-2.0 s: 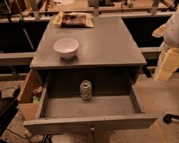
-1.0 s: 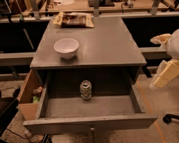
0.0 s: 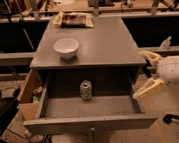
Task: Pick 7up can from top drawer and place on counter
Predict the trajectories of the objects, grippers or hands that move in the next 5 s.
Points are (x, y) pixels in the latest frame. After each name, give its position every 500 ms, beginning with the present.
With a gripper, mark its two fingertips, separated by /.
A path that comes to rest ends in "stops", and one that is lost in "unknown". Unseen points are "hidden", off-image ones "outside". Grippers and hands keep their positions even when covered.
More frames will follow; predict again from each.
7up can: (86, 90) (86, 90) (86, 90) (86, 90) (86, 90) (86, 90) (86, 90) (85, 91) (82, 92) (82, 92) (84, 93)
robot gripper: (134, 97)/(139, 52) (125, 98)/(132, 57) (117, 99)/(125, 61) (104, 102)/(114, 68) (97, 103)/(107, 71) (90, 103)/(100, 74) (84, 100)/(93, 76) (80, 96)/(87, 82) (79, 95)/(84, 84) (79, 96)/(84, 85) (81, 97)/(86, 85)

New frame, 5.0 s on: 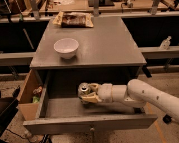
7up can: (84, 93) (97, 87) (109, 76) (109, 59) (109, 49) (109, 43) (112, 36) (116, 30) (121, 26) (120, 29) (119, 30)
robot gripper: (81, 97)/(86, 85) (94, 91)/(100, 78) (105, 79)/(112, 67) (104, 61)/(112, 51) (103, 50)/(112, 42) (103, 44)/(112, 36) (107, 36)/(115, 29) (111, 29)/(119, 24) (116, 25)/(123, 22) (115, 28)/(122, 25) (114, 30)/(121, 26)

